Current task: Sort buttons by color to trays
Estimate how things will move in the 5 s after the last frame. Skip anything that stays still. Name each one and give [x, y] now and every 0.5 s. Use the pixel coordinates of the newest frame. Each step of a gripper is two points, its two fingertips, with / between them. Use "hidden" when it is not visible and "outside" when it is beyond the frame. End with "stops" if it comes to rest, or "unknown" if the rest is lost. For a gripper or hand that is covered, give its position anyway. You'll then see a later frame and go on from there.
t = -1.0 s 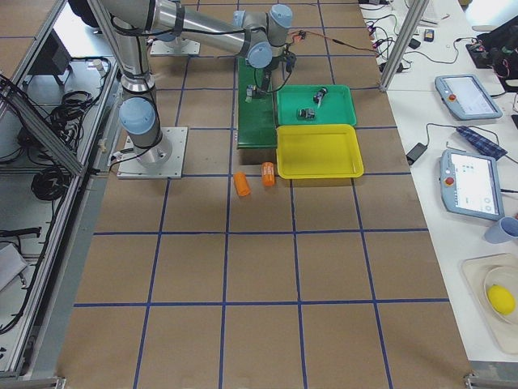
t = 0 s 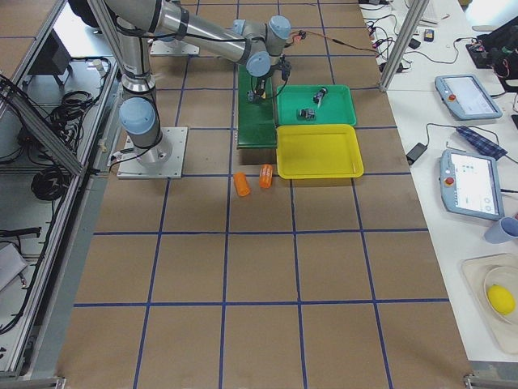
yellow-capped push button: [256, 96] [262, 95] [285, 118] [306, 140] [307, 149] [308, 155] stops
robot's right gripper: [257, 91]/[256, 98] [262, 90]/[262, 95] [291, 107]/[290, 112] [309, 136]/[309, 141] [309, 133]/[311, 147] [288, 100]/[289, 117] [271, 73]/[270, 90] [266, 75]/[261, 91] [258, 82]/[251, 96] [258, 84]/[252, 98] [257, 88]/[251, 101]

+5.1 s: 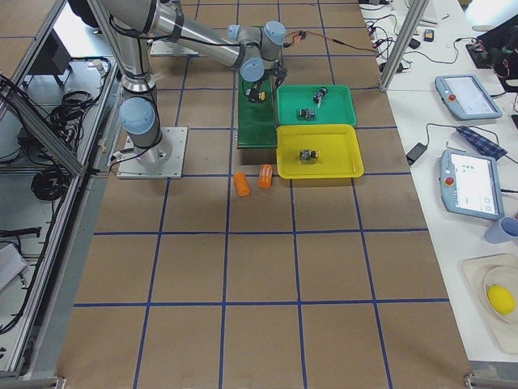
yellow-capped push button: [257, 95] [273, 100] [289, 105] [304, 111] [307, 123] [310, 134] [312, 139] stops
robot's right gripper: [257, 88]/[251, 101] [253, 95]/[250, 101] [268, 94]/[265, 100] [299, 112]/[298, 119] [309, 124]/[308, 131] [309, 125]/[308, 137] [298, 101]/[297, 117] [259, 71]/[257, 88] [248, 64]/[246, 80] [252, 62]/[252, 78] [253, 62]/[253, 78]

